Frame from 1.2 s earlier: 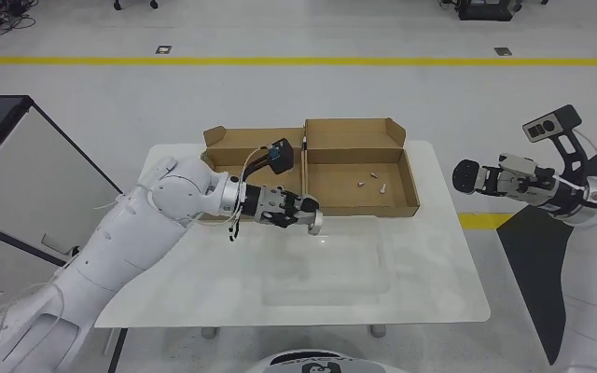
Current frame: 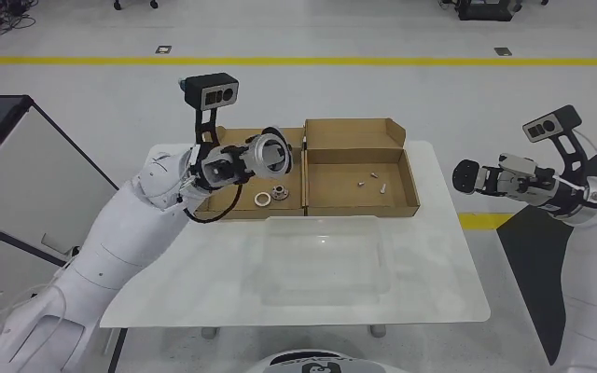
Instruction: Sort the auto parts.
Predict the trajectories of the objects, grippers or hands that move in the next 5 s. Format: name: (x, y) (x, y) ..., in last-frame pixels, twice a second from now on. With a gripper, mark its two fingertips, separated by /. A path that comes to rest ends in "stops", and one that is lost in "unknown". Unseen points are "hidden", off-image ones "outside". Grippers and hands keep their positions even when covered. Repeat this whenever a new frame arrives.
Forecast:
large silver metal ring: (271, 156) (221, 133) (172, 111) (189, 110) (207, 109) (215, 114) (225, 121) (198, 113) (257, 114) (295, 124) (277, 133)
robot's left gripper: (289, 150)/(288, 151) (268, 142)/(267, 142) (206, 102)/(205, 103) (217, 99)/(216, 99) (259, 110)/(258, 110) (227, 99)/(226, 99) (270, 118)/(269, 118) (221, 103)/(220, 103) (263, 105)/(262, 106) (308, 120)/(308, 120) (277, 133)/(277, 133)

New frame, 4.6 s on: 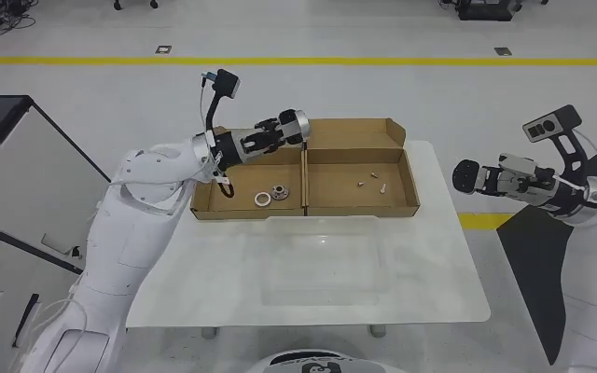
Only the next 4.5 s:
large silver metal ring: (300, 126) (271, 135) (242, 146) (230, 166) (224, 184) (227, 188) (230, 189) (233, 190) hidden hidden
robot's left gripper: (305, 124)/(306, 124) (269, 135)/(269, 135) (237, 145)/(238, 146) (224, 164)/(225, 165) (219, 182)/(219, 182) (223, 188)/(224, 189) (212, 168)/(250, 180) (246, 144)/(285, 161) (276, 162)/(307, 197) (276, 166)/(306, 202)

